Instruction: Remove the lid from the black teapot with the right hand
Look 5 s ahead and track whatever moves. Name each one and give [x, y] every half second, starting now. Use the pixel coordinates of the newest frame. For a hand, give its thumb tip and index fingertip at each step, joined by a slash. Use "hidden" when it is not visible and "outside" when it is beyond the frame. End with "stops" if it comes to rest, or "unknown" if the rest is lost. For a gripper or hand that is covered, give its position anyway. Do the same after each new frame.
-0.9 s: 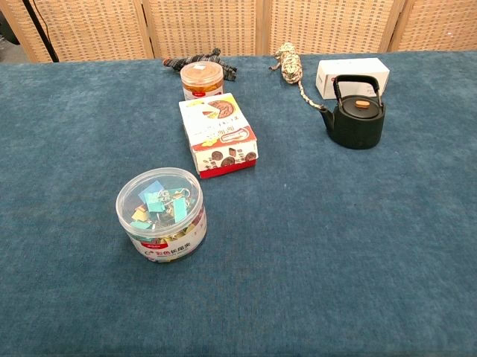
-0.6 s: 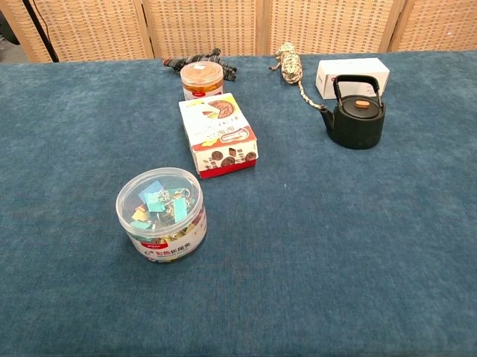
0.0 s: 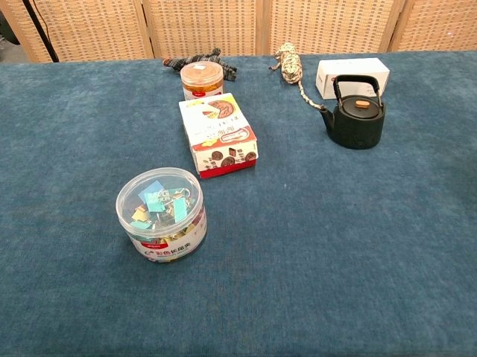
black teapot lid: [361, 107] [361, 107] [361, 107] [361, 107] [361, 107] [361, 107] [361, 107] [360, 107] [360, 102] [368, 93] [393, 125]
right robot hand: outside [424, 97]/[412, 57] [366, 80]/[361, 60] [352, 94]/[348, 78] [355, 106]/[351, 90] [360, 114]/[360, 100] [364, 114]/[364, 100] [359, 112]/[358, 100] [356, 105]/[356, 95] [365, 95]/[363, 84] [395, 130]/[388, 115]

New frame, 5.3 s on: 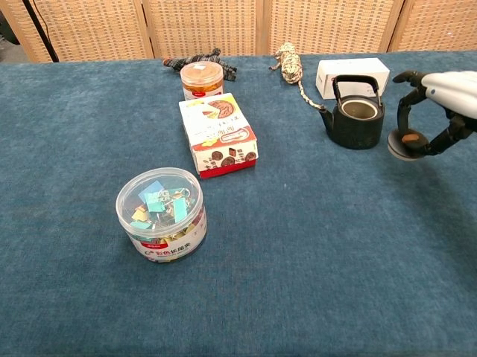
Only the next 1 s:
black teapot lid: [408, 144] [405, 166] [405, 170]

